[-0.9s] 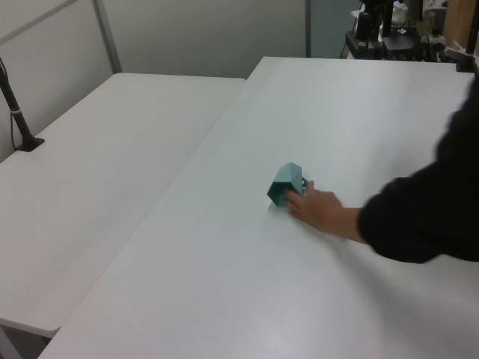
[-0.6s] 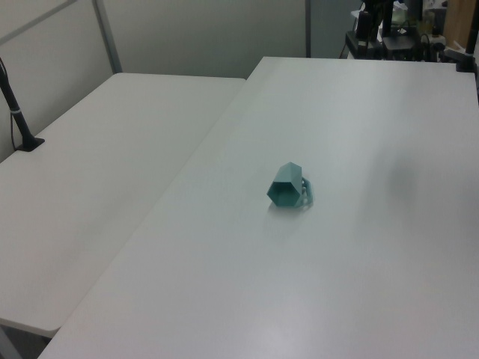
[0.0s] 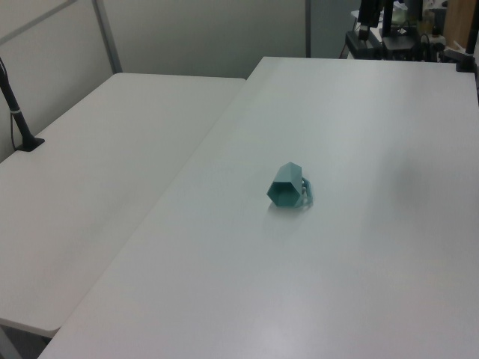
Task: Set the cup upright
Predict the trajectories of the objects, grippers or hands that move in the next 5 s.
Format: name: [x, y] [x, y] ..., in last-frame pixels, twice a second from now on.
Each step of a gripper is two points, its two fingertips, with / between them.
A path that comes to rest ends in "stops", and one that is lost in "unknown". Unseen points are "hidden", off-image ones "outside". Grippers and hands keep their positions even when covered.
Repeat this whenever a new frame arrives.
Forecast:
robot gripper: [363, 39]/[374, 26] [363, 37]/[375, 25] [355, 48]/[367, 34] [326, 89]/[335, 69] [302, 131]/[309, 106] [295, 175]/[301, 144] [290, 212]/[295, 174] [286, 217]/[291, 179] [283, 205]/[287, 168] [285, 196]/[288, 170] [287, 187]/[288, 178]

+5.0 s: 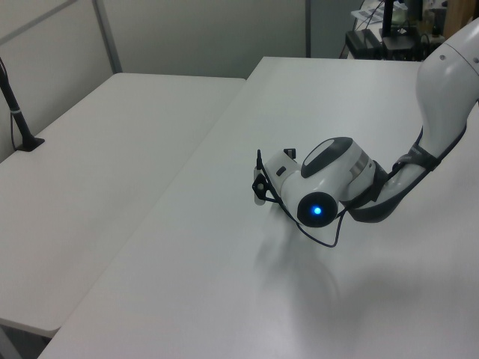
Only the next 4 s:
teal hexagonal mug: hidden [294, 166] [302, 151] [338, 123] [355, 119] [345, 136] stops
robot gripper: [287, 188]/[288, 179] [289, 170]/[291, 161] [299, 148]/[302, 140] [337, 114]/[344, 109] [357, 107]/[365, 103] [347, 125]/[356, 120] [347, 127]/[357, 122] [346, 123]/[362, 110] [348, 82]/[364, 67]

